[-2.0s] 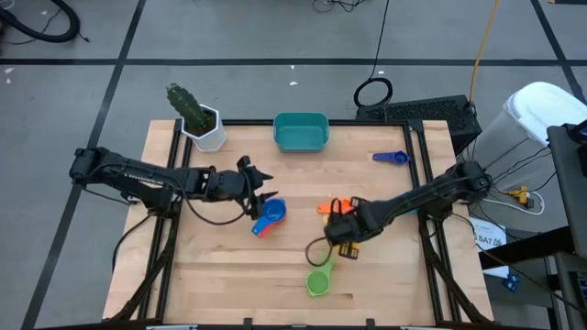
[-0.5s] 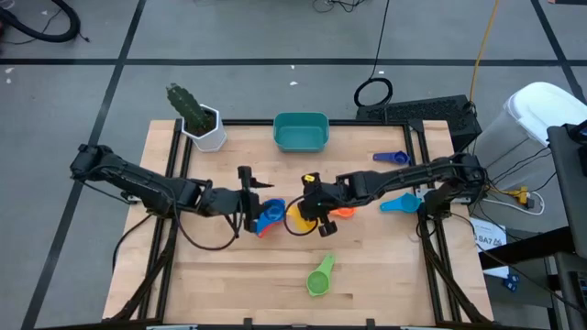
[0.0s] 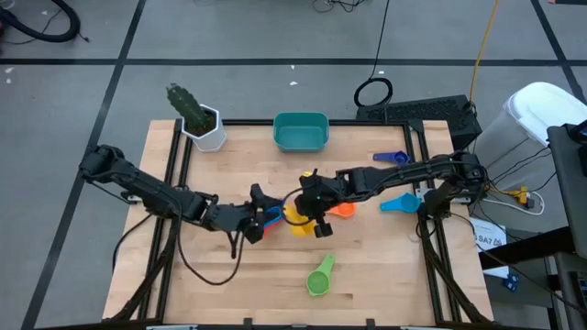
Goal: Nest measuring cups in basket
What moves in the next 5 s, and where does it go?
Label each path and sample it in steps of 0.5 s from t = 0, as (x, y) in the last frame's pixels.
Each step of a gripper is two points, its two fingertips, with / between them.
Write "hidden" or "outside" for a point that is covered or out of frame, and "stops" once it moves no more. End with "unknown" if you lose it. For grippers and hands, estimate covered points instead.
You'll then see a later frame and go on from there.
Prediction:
yellow measuring cup: (299, 222) (299, 226) (299, 230) (300, 233) (300, 230) (300, 229) (300, 229) (299, 225) (293, 204) (275, 202) (269, 204)
robot's left gripper: (284, 204)/(281, 215) (286, 207)/(284, 218) (285, 210)/(285, 212) (286, 216)/(286, 217) (288, 212)/(285, 223) (289, 212)/(286, 224) (287, 217)/(287, 217) (285, 212)/(285, 212) (276, 198)/(276, 198) (256, 199)/(256, 199) (251, 201)/(251, 201)
robot's right gripper: (296, 214)/(296, 214) (296, 217)/(296, 217) (294, 222)/(294, 222) (296, 222)/(296, 222) (297, 221)/(297, 221) (297, 221)/(297, 221) (297, 222)/(297, 222) (298, 213)/(297, 202) (324, 174)/(330, 159) (335, 173)/(341, 158) (335, 176)/(341, 161)

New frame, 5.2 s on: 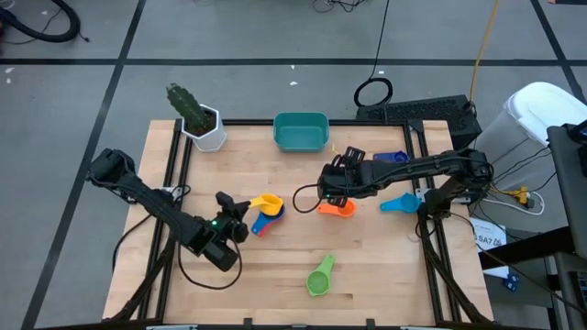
robot's left gripper: (251, 203)/(251, 203) (248, 210)/(247, 214) (248, 209)/(247, 219) (247, 224)/(245, 238) (234, 186)/(240, 200) (235, 192)/(241, 204) (243, 203)/(247, 216) (243, 206)/(246, 219) (242, 206)/(245, 220) (240, 195)/(244, 208) (263, 223)/(262, 232)
robot's right gripper: (335, 177)/(341, 162) (335, 180)/(341, 166) (335, 180)/(341, 166) (334, 178)/(339, 164) (329, 184)/(335, 169) (326, 187)/(331, 172) (326, 187)/(331, 172) (325, 187)/(330, 172) (328, 203)/(331, 188) (340, 235)/(341, 221) (349, 235)/(351, 222)

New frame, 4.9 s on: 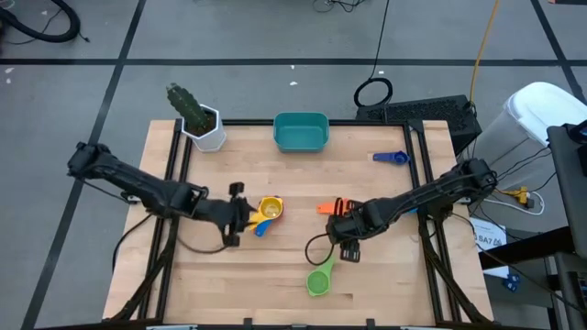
green measuring cup: (320, 277) (320, 277) (320, 277) (320, 277) (320, 277) (320, 277) (318, 271) (316, 261) (319, 242) (330, 231) (313, 224)
robot's left gripper: (259, 213)/(258, 223) (272, 254)/(270, 261) (285, 273)/(281, 278) (303, 275)/(298, 278) (309, 281)/(304, 282) (309, 278)/(304, 279) (310, 280)/(305, 281) (305, 271)/(304, 272) (314, 252)/(314, 252) (331, 241)/(331, 241) (308, 232)/(308, 232)
robot's right gripper: (343, 241)/(345, 228) (379, 213)/(384, 201) (375, 242)/(383, 232) (377, 268)/(385, 260) (372, 274)/(381, 265) (370, 274)/(378, 266) (369, 275)/(377, 267) (367, 273)/(375, 264) (365, 270)/(372, 261) (363, 263)/(369, 252) (339, 258)/(339, 244)

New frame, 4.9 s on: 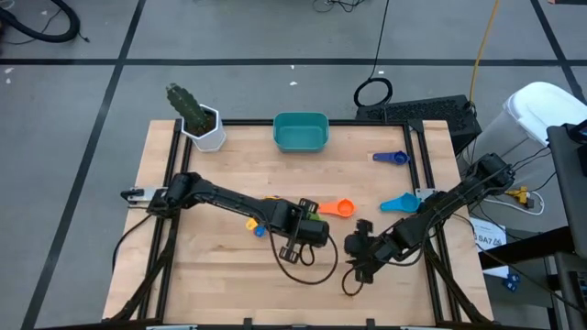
green measuring cup: (313, 224) hidden hidden hidden hidden (333, 237) (336, 246) stops
robot's left gripper: (307, 232)/(306, 233) (311, 244)/(311, 244) (319, 251)/(319, 251) (320, 255)/(319, 255) (321, 254)/(320, 255) (323, 252)/(321, 255) (312, 226)/(310, 228) (307, 233)/(304, 236) (316, 217)/(303, 231) (330, 220)/(320, 238) (322, 235)/(321, 236)
robot's right gripper: (345, 261)/(345, 248) (327, 254)/(325, 240) (327, 255)/(325, 241) (328, 251)/(327, 243) (328, 245)/(328, 245) (335, 240)/(335, 240) (339, 259)/(339, 259) stops

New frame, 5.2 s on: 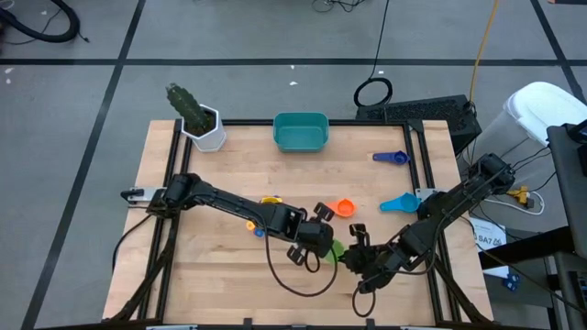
green measuring cup: (336, 250) (329, 250) (315, 236) (300, 222) (281, 209) (252, 204) (250, 206) (258, 206) (262, 205) (266, 207) (268, 208)
robot's left gripper: (325, 234)/(322, 238) (323, 232)/(323, 232) (307, 204)/(307, 204) (276, 192)/(276, 192) (274, 204)/(274, 204) (232, 197)/(232, 197) (242, 205)/(242, 205) (244, 203)/(244, 203) (249, 200)/(249, 200) (256, 202)/(256, 202) (254, 198)/(257, 205)
robot's right gripper: (338, 259)/(338, 259) (338, 257)/(338, 257) (348, 235)/(350, 226) (351, 220)/(356, 209) (356, 231)/(360, 219) (366, 241)/(368, 229) stops

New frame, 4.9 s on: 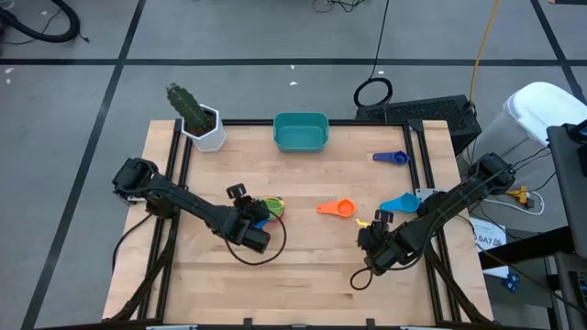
robot's left gripper: (254, 198)/(257, 204) (254, 206)/(259, 217) (265, 203)/(268, 211) (269, 199)/(270, 207) (266, 194)/(266, 194) (271, 211)/(271, 211) (270, 203)/(270, 204) (251, 205)/(254, 211) (250, 206)/(264, 225) (248, 206)/(259, 225) (250, 209)/(261, 230)
robot's right gripper: (366, 244)/(367, 232) (367, 243)/(369, 231) (370, 246)/(371, 234) (367, 248)/(368, 236) (367, 250)/(368, 238) (367, 250)/(368, 238) (368, 251)/(369, 239) (368, 252)/(369, 239) (369, 251)/(369, 239) (374, 254)/(375, 242) (374, 255)/(375, 243)

